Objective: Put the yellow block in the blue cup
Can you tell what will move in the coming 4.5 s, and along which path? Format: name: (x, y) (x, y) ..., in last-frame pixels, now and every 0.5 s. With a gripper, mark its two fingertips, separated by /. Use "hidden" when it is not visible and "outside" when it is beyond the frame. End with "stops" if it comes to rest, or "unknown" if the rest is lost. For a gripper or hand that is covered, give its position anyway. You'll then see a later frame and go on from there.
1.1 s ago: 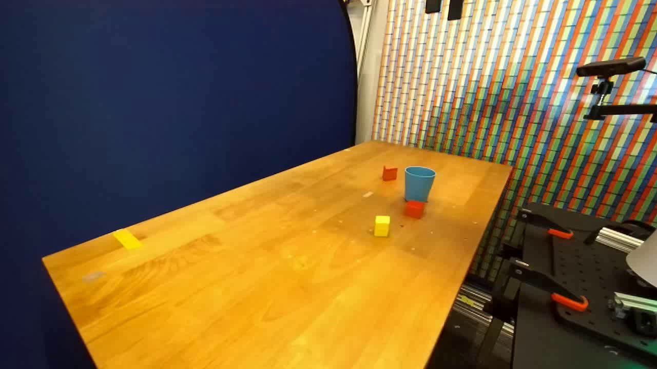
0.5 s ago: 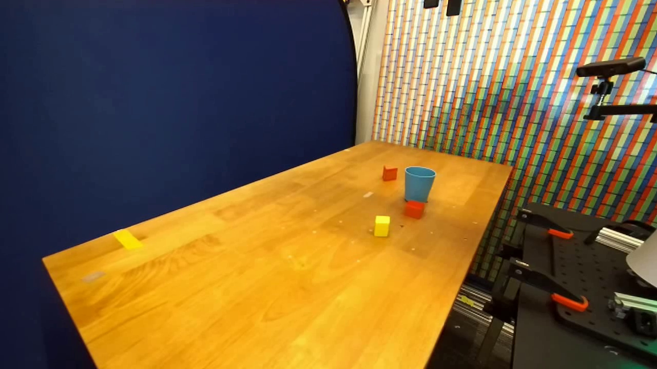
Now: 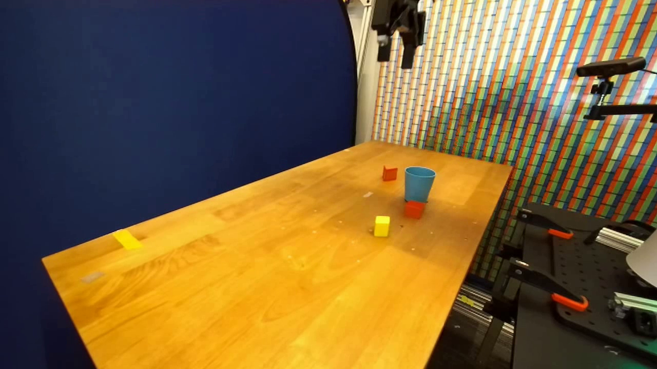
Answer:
yellow block: (382, 225) (382, 225) (382, 225) (383, 225) (381, 222) (379, 219) (377, 215) (384, 170) (411, 163) (425, 166)
gripper: (406, 68)/(385, 63) (370, 159)/(344, 159) (382, 201)/(352, 207) (392, 220)/(357, 227) (397, 218)/(360, 222) (398, 219)/(370, 222) (386, 215)/(373, 216) (391, 168)/(378, 166) (421, 164)/(408, 162) (433, 167)/(420, 164)

